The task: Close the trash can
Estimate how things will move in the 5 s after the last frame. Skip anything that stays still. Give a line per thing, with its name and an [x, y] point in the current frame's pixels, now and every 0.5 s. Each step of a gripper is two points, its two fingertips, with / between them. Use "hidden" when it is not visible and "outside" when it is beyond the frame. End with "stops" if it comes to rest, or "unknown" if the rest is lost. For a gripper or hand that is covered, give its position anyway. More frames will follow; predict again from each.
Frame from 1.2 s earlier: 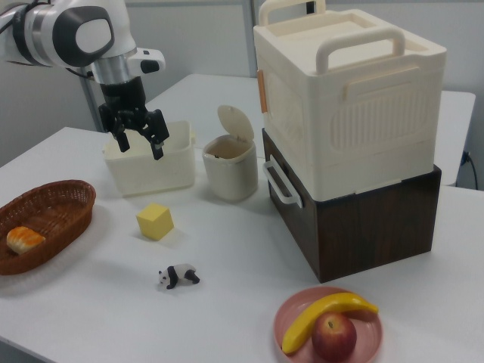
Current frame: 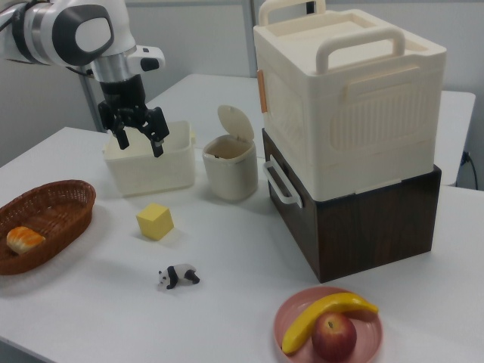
gripper: [161, 155]/[130, 149] [162, 150]/[143, 146] [166, 135]/[166, 135] [209, 106]/[209, 106] [227, 94]/[226, 94] [234, 85]/[234, 85] [239, 97]/[239, 97] [244, 105]/[244, 105] [244, 105]/[244, 105] [241, 108]/[241, 108] [241, 122]/[240, 122]

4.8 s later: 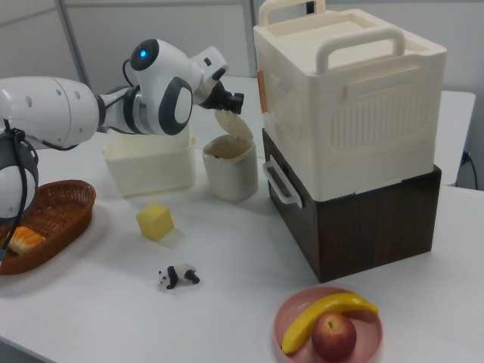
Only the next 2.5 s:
cream trash can lid: [234, 126] [230, 136] [229, 143] [229, 145] stops
gripper: [241, 111]/[241, 111] [237, 130]/[236, 130] [227, 141]/[227, 141] [227, 153]/[227, 153] [221, 131]/[219, 132] [164, 151]/[138, 148]

